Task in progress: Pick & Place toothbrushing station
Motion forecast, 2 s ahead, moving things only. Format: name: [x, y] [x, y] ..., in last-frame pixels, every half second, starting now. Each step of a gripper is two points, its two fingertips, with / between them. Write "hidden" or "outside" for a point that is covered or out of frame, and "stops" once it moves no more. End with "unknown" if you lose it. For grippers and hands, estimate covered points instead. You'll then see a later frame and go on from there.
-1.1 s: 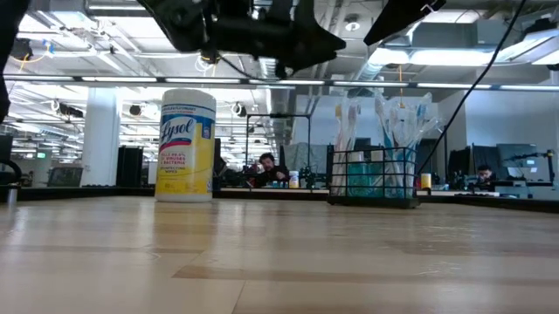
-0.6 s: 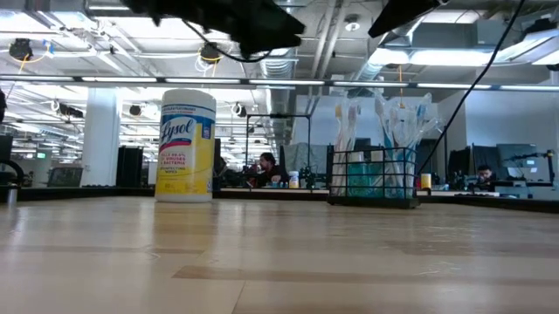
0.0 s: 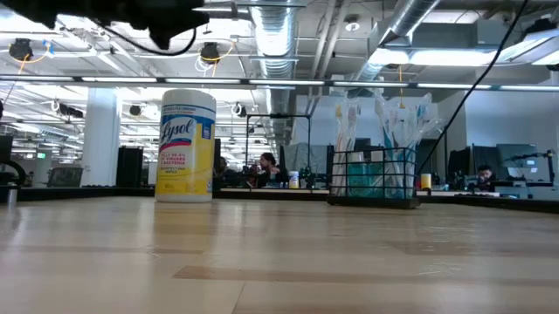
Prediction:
robot's left gripper: [215, 16]/[210, 2] [182, 48]/[178, 37] [162, 56]/[153, 43] [139, 45]/[126, 30] [140, 79]/[127, 66]
robot's right gripper: outside outside outside [445, 35]/[445, 35] [451, 56]/[451, 56]

